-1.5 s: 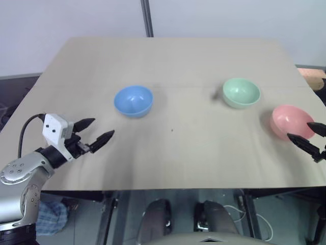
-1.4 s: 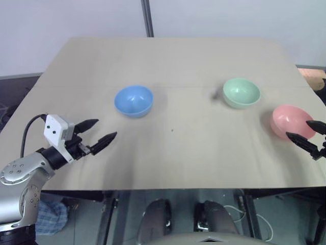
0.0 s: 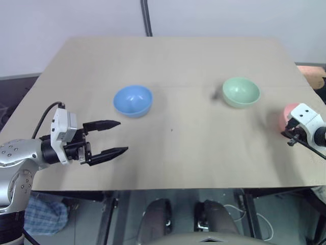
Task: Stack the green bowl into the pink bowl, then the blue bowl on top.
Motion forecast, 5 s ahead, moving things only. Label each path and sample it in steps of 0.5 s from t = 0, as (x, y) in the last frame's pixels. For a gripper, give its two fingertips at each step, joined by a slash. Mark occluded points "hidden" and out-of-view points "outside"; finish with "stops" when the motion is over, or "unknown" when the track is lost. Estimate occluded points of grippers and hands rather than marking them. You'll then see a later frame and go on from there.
pink bowl: (297, 121) (198, 122) (189, 121) (181, 125) (181, 125) (181, 125) (181, 125) (180, 125) (180, 125) (181, 125) (183, 125)
green bowl: (242, 93) (235, 90) (235, 90) (235, 90) (235, 90) (237, 90) (238, 88) (214, 81) (187, 92) (182, 109) (184, 120)
blue bowl: (134, 101) (128, 102) (128, 102) (128, 102) (128, 102) (128, 102) (127, 102) (125, 103) (125, 103) (126, 102) (128, 101)
left gripper: (121, 123)/(128, 148) (117, 124)/(126, 145) (116, 127)/(125, 149) (116, 128)/(125, 150) (114, 123)/(124, 143) (110, 112)/(121, 132) (108, 108)/(119, 128) (106, 108)/(116, 129) (107, 110)/(117, 130) (109, 112)/(119, 131) (109, 114)/(121, 131)
right gripper: (288, 124)/(281, 133) (194, 132)/(188, 139) (186, 133)/(180, 142) (189, 124)/(177, 149) (232, 92)/(219, 109) (233, 91)/(225, 102) (229, 92)/(225, 99) (209, 91)/(203, 97) (186, 107)/(180, 114) (195, 114)/(188, 125) (221, 108)/(212, 128)

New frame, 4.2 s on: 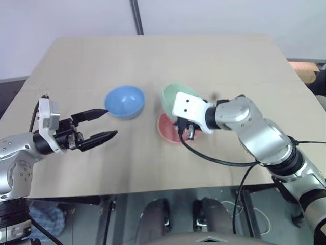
green bowl: (181, 103) (183, 114) (184, 122) stops
blue bowl: (125, 103) (127, 101) (128, 101) (128, 101) (127, 104) (127, 109) (135, 103) (138, 102) (138, 102) (140, 101) (137, 96)
left gripper: (108, 111)/(118, 131) (109, 113)/(120, 131) (110, 113)/(122, 130) (114, 102)/(126, 121) (121, 100)/(130, 121) (121, 102)/(127, 124) (118, 90)/(127, 113) (123, 86)/(134, 109) (126, 100)/(133, 122) (133, 97)/(138, 120) (133, 103)/(139, 114)
right gripper: (179, 117)/(173, 124) (206, 111)/(197, 126) (236, 105)/(226, 127) (248, 103)/(238, 126) (255, 101)/(243, 124) (254, 102)/(242, 125) (252, 103)/(241, 126) (253, 105)/(241, 128) (254, 106)/(242, 128) (254, 104)/(243, 126) (256, 105)/(245, 129)

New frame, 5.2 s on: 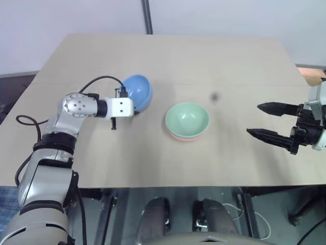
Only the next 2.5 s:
blue bowl: (135, 93) (166, 77) (198, 87) (190, 114) (188, 115) (187, 116)
left gripper: (133, 106)/(140, 112) (161, 95)/(164, 101) (187, 108)/(186, 112) (193, 105)/(178, 125) (160, 86)/(159, 110) (136, 83)/(142, 107)

